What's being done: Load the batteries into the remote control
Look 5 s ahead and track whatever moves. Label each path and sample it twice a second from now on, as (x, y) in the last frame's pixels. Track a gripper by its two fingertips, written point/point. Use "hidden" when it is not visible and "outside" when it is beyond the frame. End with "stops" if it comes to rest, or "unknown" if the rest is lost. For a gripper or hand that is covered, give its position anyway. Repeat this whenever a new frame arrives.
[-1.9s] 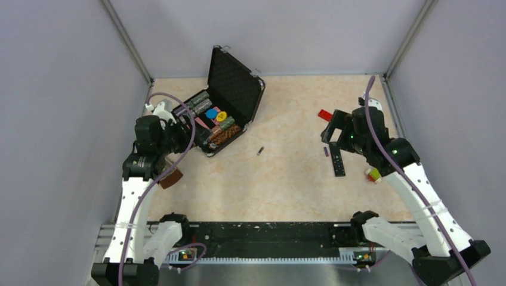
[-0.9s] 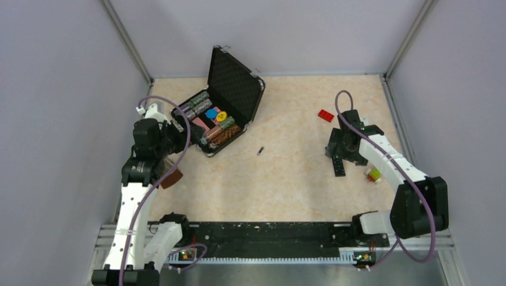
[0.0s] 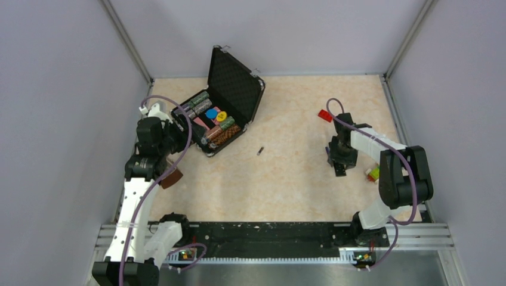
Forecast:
black remote control: (337, 159) (336, 160) (311, 155) (286, 151) (264, 144) (258, 144) (255, 145) (255, 147) (248, 152) (249, 153) (253, 154)
robot's left gripper: (187, 139)/(205, 128) (191, 138)/(208, 129) (205, 140)/(218, 133) (226, 136)/(236, 130) (241, 134)/(249, 127) (246, 128)/(252, 124) (258, 133)/(261, 132) (258, 135)/(263, 135) (252, 140)/(258, 146) (256, 141)/(261, 148) (258, 143)/(263, 150)
robot's right gripper: (333, 165)/(345, 168) (332, 166)/(340, 169) (321, 158)/(328, 161) (293, 157)/(298, 160) (264, 153)/(266, 156) (258, 152)/(259, 155) (256, 153)/(257, 156) (254, 152)/(260, 158) (263, 129)/(275, 132) (258, 137)/(273, 139) (262, 131)/(276, 134)

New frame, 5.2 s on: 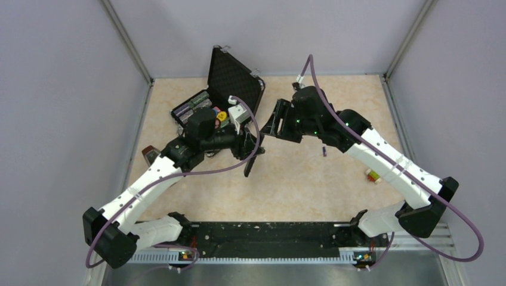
black remote control: (254, 154) (258, 153) (257, 155) (255, 155) (256, 146) (259, 127) (260, 110) (258, 107) (259, 112) (261, 117) (260, 117)
black battery cover: hidden hidden hidden hidden (264, 137) (271, 121) (273, 107) (272, 107) (272, 114) (272, 121) (272, 122)
robot's left gripper: (260, 143)/(265, 150) (263, 144)/(268, 151) (263, 145)/(268, 152) (260, 142)/(267, 151) (241, 127)/(259, 133) (238, 124)/(247, 112) (255, 111)/(256, 101) (254, 102)/(254, 100) (259, 110)/(260, 108) (265, 114)/(265, 112) (263, 115)/(263, 113)
robot's right gripper: (261, 132)/(274, 135) (258, 139)/(270, 141) (259, 142)/(263, 142) (262, 143)/(263, 143) (268, 138)/(270, 138) (279, 114)/(280, 115) (279, 109)/(279, 109) (278, 111)/(278, 112) (271, 122)/(281, 130) (269, 121)/(276, 126) (266, 120)/(272, 126)

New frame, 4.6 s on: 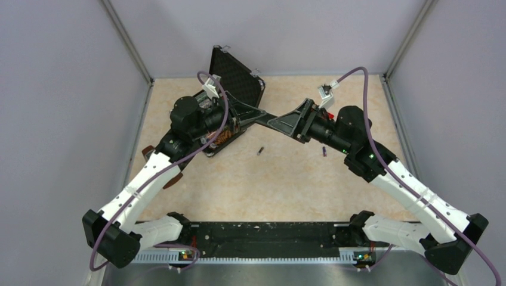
black remote control: (261, 117) (260, 117) (259, 117) (257, 117) (248, 112) (251, 115) (252, 119) (252, 124) (243, 118) (235, 114) (228, 124)
black battery cover: (272, 122) (271, 122) (271, 122) (269, 121) (260, 116) (263, 119) (264, 123) (265, 128) (255, 125) (236, 152) (233, 186)
robot's left gripper: (265, 114)/(265, 112) (263, 115)/(263, 113) (257, 112)/(257, 109) (252, 109)/(252, 106) (249, 106)/(249, 104) (250, 108)/(249, 105) (250, 111)/(250, 108) (248, 116)/(247, 113) (245, 119)/(245, 116) (230, 108)/(230, 106) (229, 118)/(229, 116)
robot's right gripper: (268, 122)/(276, 126) (266, 120)/(272, 126) (266, 124)/(268, 129) (265, 124)/(267, 130) (250, 116)/(254, 123) (252, 117)/(253, 122) (261, 121)/(261, 122) (260, 127)/(261, 127) (261, 128)/(261, 129) (259, 114)/(261, 119) (265, 130)/(270, 136)

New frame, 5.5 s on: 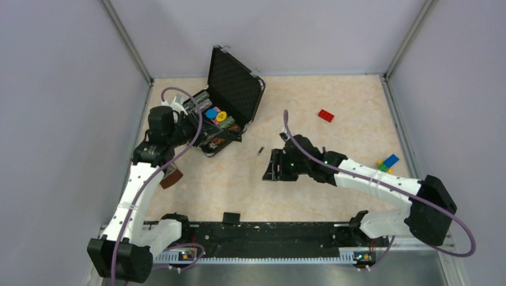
black remote control: (221, 134) (223, 138) (225, 144) (229, 148) (233, 152) (234, 153) (235, 154) (239, 158) (248, 156) (252, 151) (251, 149)
blue-purple battery: (324, 151) hidden hidden hidden (324, 151) hidden (324, 151) (312, 146) (278, 129) (257, 138) (256, 147)
robot's left gripper: (219, 131)/(221, 129) (214, 134)/(216, 132) (222, 141)/(224, 141) (229, 146)/(231, 148) (230, 147)/(231, 149) (231, 148)/(232, 149) (232, 149)/(233, 150) (237, 155)/(238, 155) (246, 151)/(246, 152) (248, 144)/(248, 144) (250, 143)/(250, 142)
robot's right gripper: (263, 178)/(273, 178) (261, 176)/(272, 175) (268, 156)/(277, 157) (291, 153)/(301, 155) (320, 150)/(330, 152) (323, 152)/(332, 152) (325, 150)/(328, 150) (312, 143)/(313, 143) (276, 126)/(276, 126) (253, 140)/(254, 139) (255, 148)/(256, 147)

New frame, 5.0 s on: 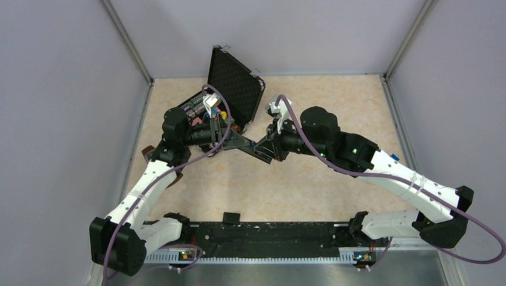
black remote control: (251, 149) (251, 149) (251, 149) (251, 149) (251, 147) (250, 145) (248, 140) stops
robot's left gripper: (250, 143)/(250, 142) (250, 144)/(250, 143) (250, 144)/(250, 143) (250, 144)/(250, 143) (250, 143)/(250, 143) (249, 139)/(249, 139) (247, 135)/(247, 135) (247, 135)/(247, 134) (247, 134)/(247, 133) (246, 132)/(246, 131) (244, 130)/(244, 129)
robot's right gripper: (255, 147)/(255, 146) (256, 150)/(257, 149) (256, 155)/(257, 153) (258, 156)/(259, 154) (254, 158)/(260, 147) (256, 140)/(274, 130) (253, 139)/(272, 144) (247, 142)/(263, 149) (251, 140)/(259, 145) (252, 141)/(257, 143) (255, 141)/(259, 144)

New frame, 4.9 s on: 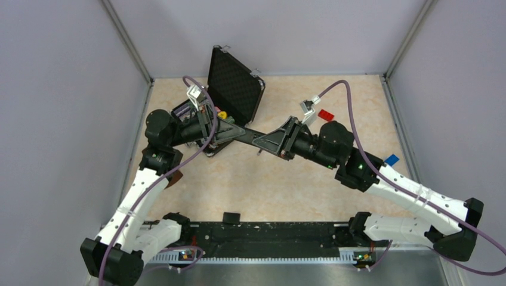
black remote control: (250, 137) (249, 140) (246, 154) (244, 163) (244, 166) (241, 166) (238, 152) (236, 147) (236, 151) (222, 155) (215, 159)
blue-purple battery: hidden (258, 145) hidden hidden hidden hidden hidden hidden (241, 161) (228, 165) (222, 169)
robot's left gripper: (245, 130)/(245, 130) (242, 132)/(242, 132) (242, 144)/(242, 144) (241, 160)/(240, 162) (241, 162)/(241, 164) (243, 152)/(243, 155) (241, 145)/(241, 143) (242, 139)/(242, 137) (239, 141)/(240, 140) (221, 148)/(223, 146) (213, 153)/(215, 151)
robot's right gripper: (254, 140)/(257, 143) (263, 146)/(270, 150) (264, 157)/(275, 150) (249, 178)/(253, 168) (245, 182)/(247, 177) (239, 178)/(240, 177) (237, 167)/(237, 167) (234, 162)/(235, 163) (246, 156)/(256, 158) (258, 145)/(271, 149) (261, 149)/(272, 151)

